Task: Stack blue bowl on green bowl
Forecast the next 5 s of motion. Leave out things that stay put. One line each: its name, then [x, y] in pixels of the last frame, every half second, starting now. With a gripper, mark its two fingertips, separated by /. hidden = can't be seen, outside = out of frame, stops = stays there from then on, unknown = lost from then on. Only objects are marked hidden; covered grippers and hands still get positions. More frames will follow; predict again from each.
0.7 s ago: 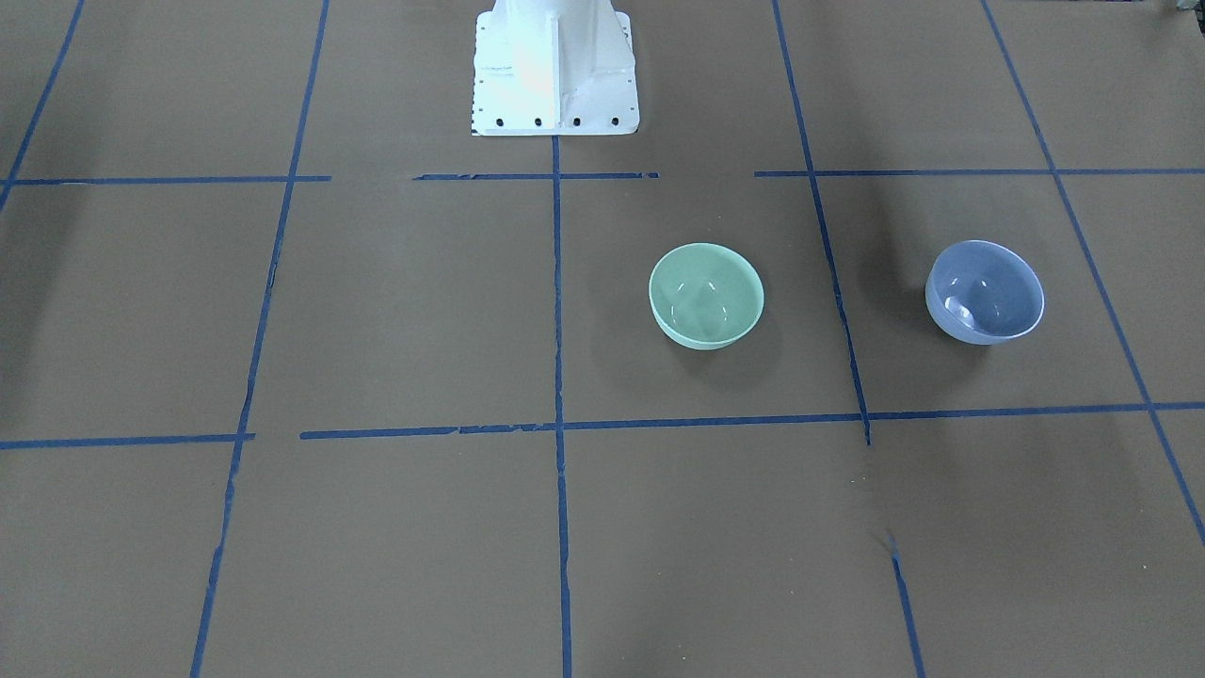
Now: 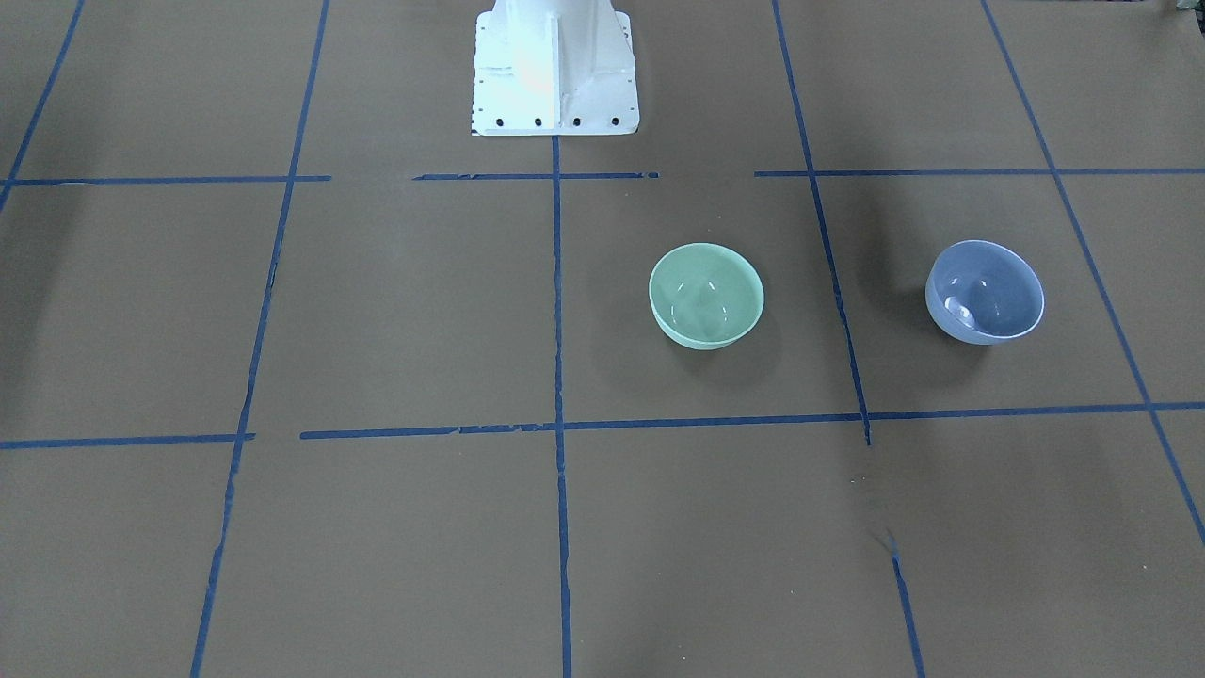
blue bowl: [985, 292] [985, 292] [985, 292] [979, 285] [969, 271] [959, 257] [915, 244] [863, 232] [810, 222] [755, 248] [720, 269]
robot's left gripper: outside outside/[1196, 259] [1137, 271]/[1075, 271] [1068, 280]/[1012, 279] [1033, 287]/[1003, 286] [1003, 272]/[1000, 272] [1025, 221]/[1021, 220] [1021, 191]/[1017, 191] [856, 230]/[853, 230] [784, 265]/[781, 265] [768, 262]/[765, 262]

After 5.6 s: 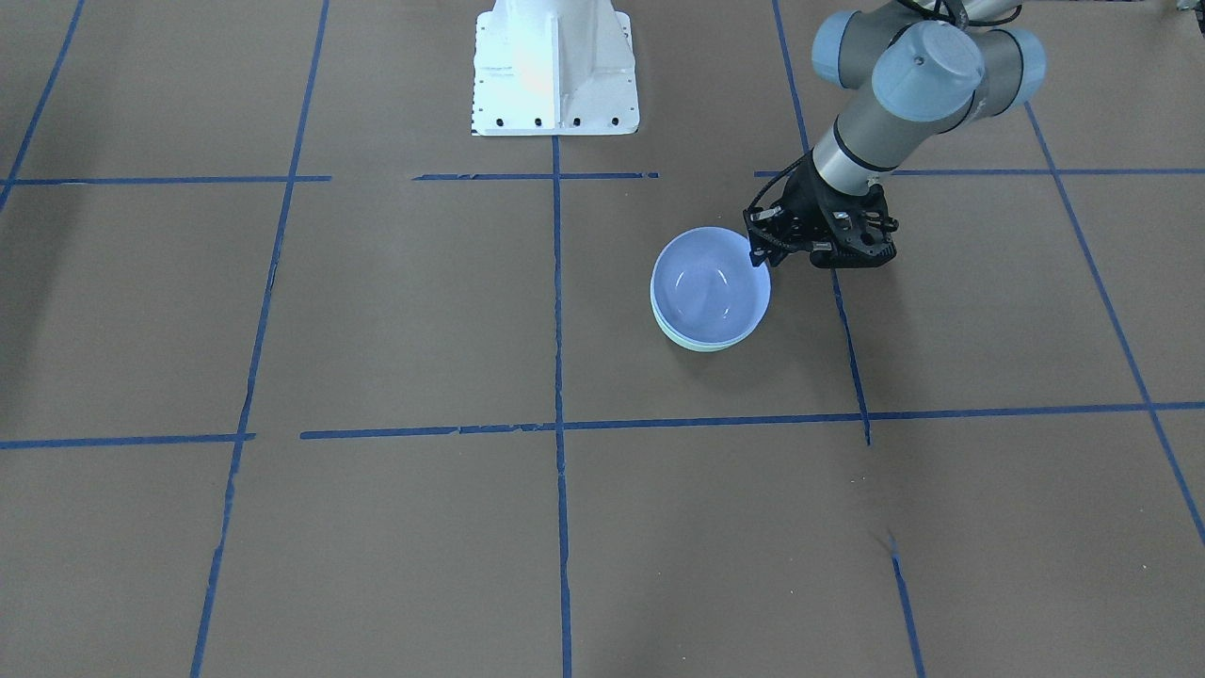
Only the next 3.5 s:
robot's left gripper: [766, 259]/[756, 259] [793, 254]/[736, 252] [887, 280]/[818, 273] [1140, 302]/[1050, 293] outside outside outside outside

